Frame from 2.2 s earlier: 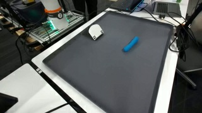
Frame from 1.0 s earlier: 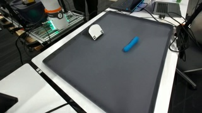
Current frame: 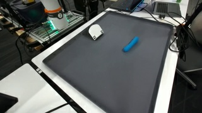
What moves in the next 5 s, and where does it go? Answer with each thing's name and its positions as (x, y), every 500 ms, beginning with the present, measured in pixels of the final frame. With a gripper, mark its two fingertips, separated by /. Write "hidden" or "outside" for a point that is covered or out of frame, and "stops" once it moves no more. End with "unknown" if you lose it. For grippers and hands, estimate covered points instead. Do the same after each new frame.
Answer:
white dough scraper: (96, 32) (96, 32) (96, 32) (96, 32) (96, 32) (96, 32) (96, 32) (96, 32) (97, 32) (104, 22) (111, 12)
gripper: (91, 11)/(103, 8) (91, 11)/(104, 7) (89, 18)/(101, 18) (91, 23)/(101, 24) (91, 25)/(101, 27) (92, 27)/(101, 29) (93, 29)/(100, 31) (96, 31)/(98, 31) (98, 31)/(98, 31) (101, 26)/(101, 26) (108, 13)/(108, 13)

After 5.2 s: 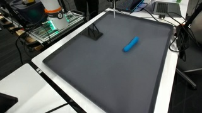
white dough scraper: (114, 8) (120, 9) (125, 10) (131, 11) (136, 18) (139, 26) (139, 30) (140, 31) (140, 32) stops
gripper: (113, 8)/(114, 8) (123, 7)/(124, 7) (124, 7)/(124, 7) (129, 12)/(129, 11) (134, 20)/(134, 20) (137, 27)/(137, 27) (137, 31)/(137, 31) (137, 32)/(138, 32) (138, 33)/(138, 32) stops

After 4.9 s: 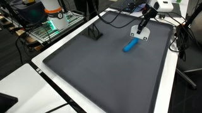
white dough scraper: (140, 33) (139, 34) (139, 34) (138, 35) (138, 35) (137, 35) (134, 35) (132, 35) (133, 34) (136, 31) (139, 29)
gripper: (138, 34)/(138, 33) (137, 34)/(138, 34) (137, 35)/(138, 35) (137, 35)/(137, 35) (136, 36)/(136, 36) (135, 36)/(135, 36) (132, 36)/(133, 35) (129, 35)/(130, 35) (131, 35)/(131, 35) (134, 35)/(134, 35) (137, 30)/(137, 30)

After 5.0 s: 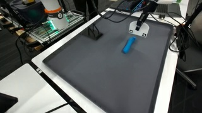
white dough scraper: (139, 29) (139, 27) (135, 31) (134, 33) (133, 34) (134, 35) (134, 36) (133, 37) (132, 38) (132, 38) (130, 38)
gripper: (137, 30)/(137, 30) (137, 28)/(137, 28) (133, 32)/(133, 31) (132, 34)/(132, 33) (131, 35)/(131, 35) (132, 35)/(132, 35) (132, 37)/(132, 37) (131, 38)/(131, 37) (131, 38)/(131, 38) (130, 39)/(130, 39) (129, 39)/(129, 39)

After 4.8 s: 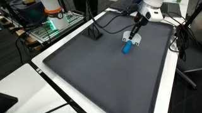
white dough scraper: (132, 38) (128, 38) (127, 36) (129, 33) (130, 33) (129, 35) (128, 36) (128, 37) (129, 37) (128, 38) (128, 39)
gripper: (130, 39)/(130, 39) (126, 38)/(126, 38) (125, 37)/(125, 36) (128, 33)/(128, 33) (128, 34)/(129, 34) (127, 36)/(127, 36) (126, 38)/(126, 37) (126, 38)/(126, 37) (127, 38)/(127, 38) (127, 39)/(127, 39) (126, 40)/(126, 40)

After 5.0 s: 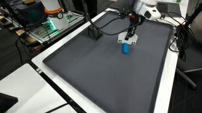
white dough scraper: (128, 39) (126, 39) (125, 40) (124, 39) (122, 38) (124, 34) (125, 33) (126, 34) (126, 36) (127, 38) (128, 40)
gripper: (126, 40)/(126, 40) (125, 41)/(125, 40) (123, 41)/(123, 41) (120, 41)/(120, 41) (119, 40)/(119, 39) (122, 36)/(122, 35) (123, 35)/(123, 34) (124, 37)/(124, 37) (125, 39)/(125, 39) (126, 40)/(125, 40) (127, 41)/(126, 41)

